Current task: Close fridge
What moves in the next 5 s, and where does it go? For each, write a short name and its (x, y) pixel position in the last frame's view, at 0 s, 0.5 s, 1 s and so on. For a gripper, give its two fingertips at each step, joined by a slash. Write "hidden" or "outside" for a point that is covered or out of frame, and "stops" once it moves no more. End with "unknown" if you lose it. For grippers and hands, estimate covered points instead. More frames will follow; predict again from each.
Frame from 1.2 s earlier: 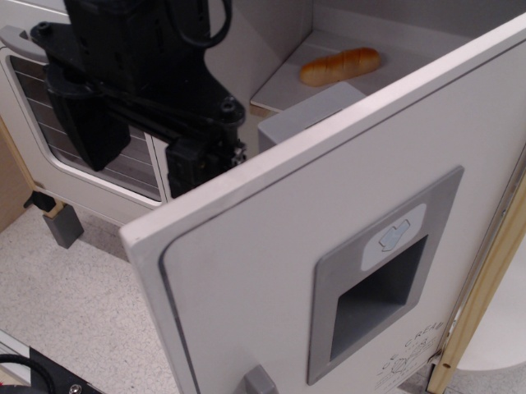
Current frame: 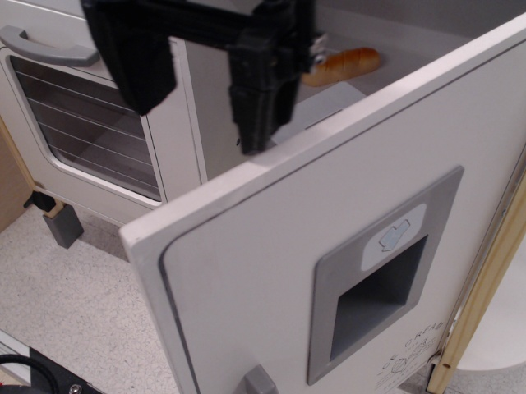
white toy fridge door: (337, 250) (337, 250) (330, 241) (317, 215) (307, 188) (307, 187) (307, 186) (309, 179) (313, 167) (322, 155) (332, 144)
black robot gripper: (143, 114)/(253, 153) (170, 133)/(277, 189) (175, 134)/(275, 196) (161, 82)/(261, 131) (152, 25)/(256, 63) (150, 108)/(249, 149) (149, 191)/(242, 236) (146, 191)/(236, 221) (150, 166)/(235, 183) (170, 137)/(250, 147) (183, 111)/(259, 115)

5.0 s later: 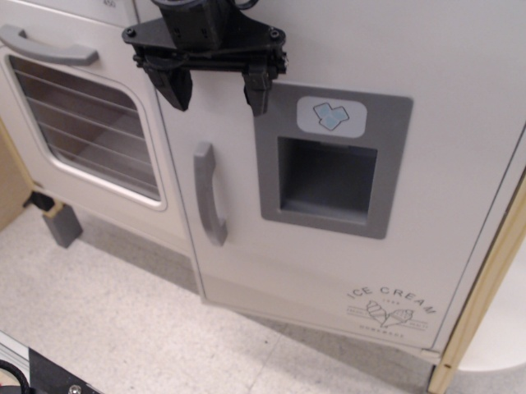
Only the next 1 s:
white toy fridge door: (332, 144) (341, 137) (347, 132)
black robot gripper: (183, 111)/(259, 115) (180, 89)/(252, 91) (181, 75)/(251, 75)

